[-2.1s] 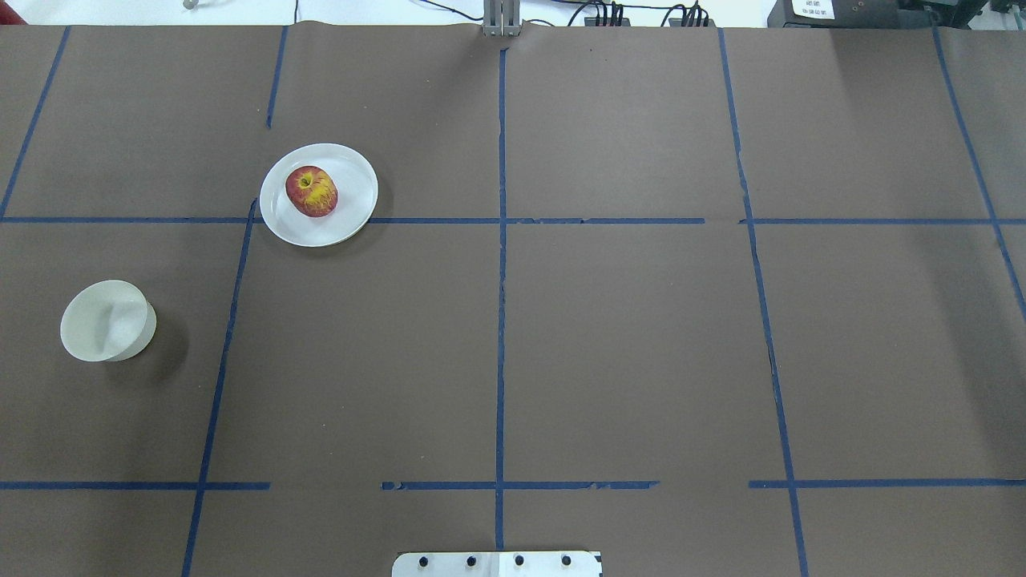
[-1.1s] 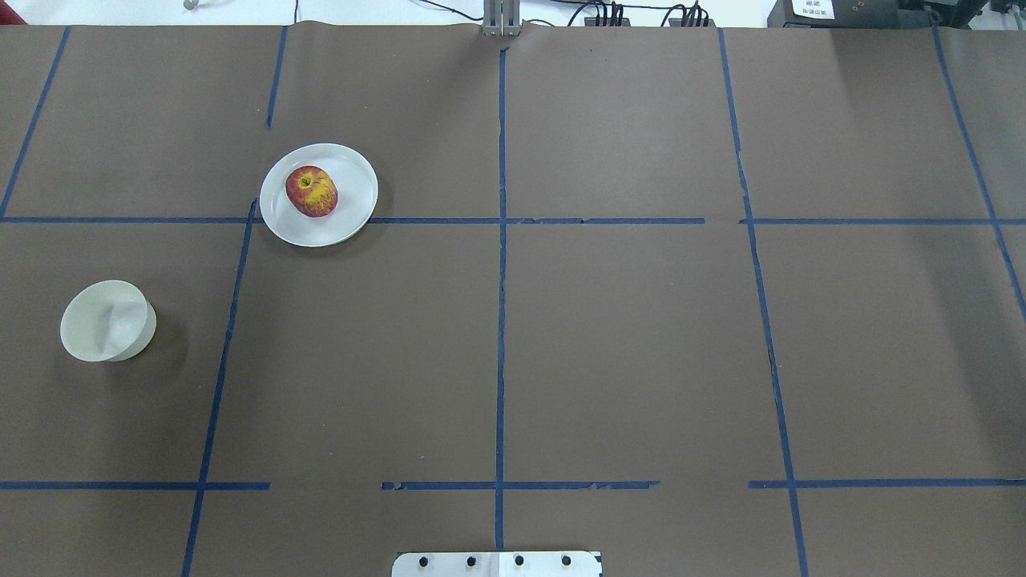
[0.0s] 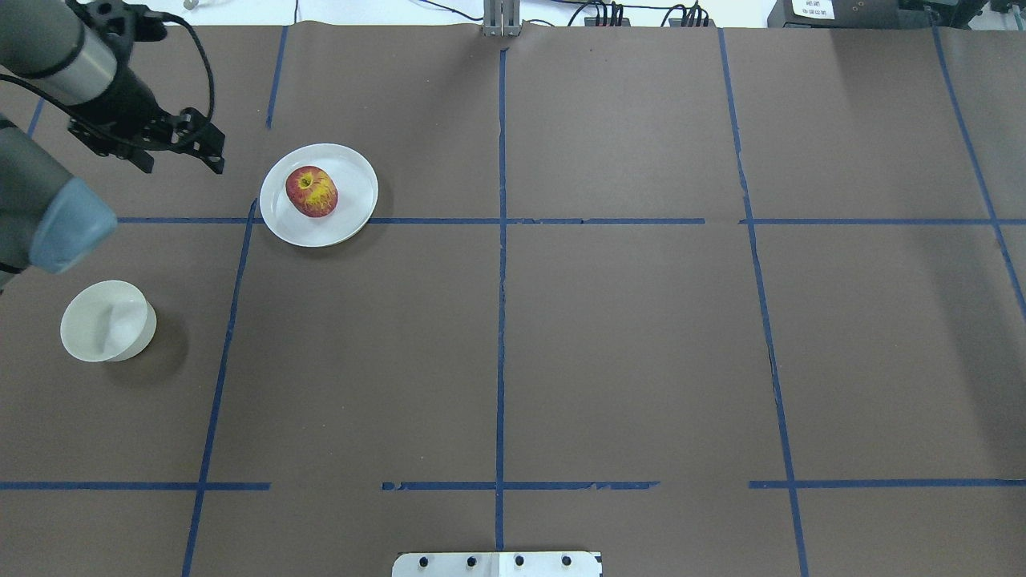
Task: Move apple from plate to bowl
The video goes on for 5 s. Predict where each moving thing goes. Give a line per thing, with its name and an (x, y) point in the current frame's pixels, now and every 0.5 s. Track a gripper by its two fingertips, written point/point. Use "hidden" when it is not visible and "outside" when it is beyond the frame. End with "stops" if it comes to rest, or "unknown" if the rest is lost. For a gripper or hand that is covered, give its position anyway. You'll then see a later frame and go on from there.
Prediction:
red-yellow apple: (313, 191) (313, 191) (313, 191) (313, 191) (310, 186) (304, 175) (297, 164) (221, 196) (107, 250) (51, 294) (79, 309)
robot's left gripper: (152, 164)/(217, 166) (229, 180)/(289, 179) (261, 180)/(318, 178) (277, 177)/(333, 176) (285, 191)/(340, 191) (291, 196)/(336, 196) (274, 161)/(317, 159) (187, 158)/(236, 159) (61, 246)/(111, 246) (31, 305)/(81, 302) (67, 316)/(115, 313)

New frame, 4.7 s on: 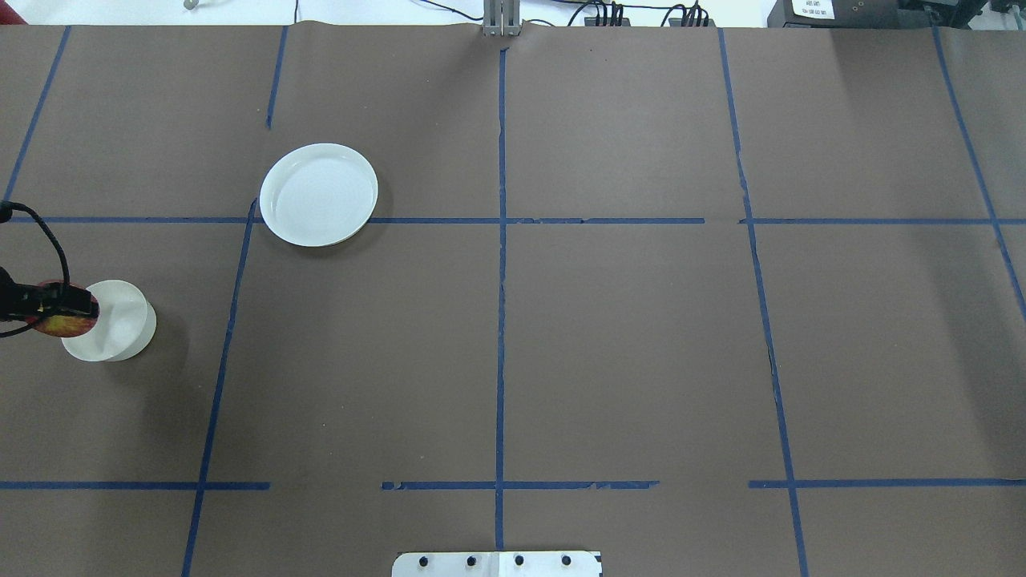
red-yellow apple: (64, 309) (89, 308) (95, 309) (103, 309) stops
robot's left gripper: (47, 316)/(96, 312) (77, 313)/(125, 309) (77, 313)/(125, 311) (75, 317)/(125, 315) (65, 310)/(127, 308) (31, 245)/(96, 246) outside outside outside outside outside

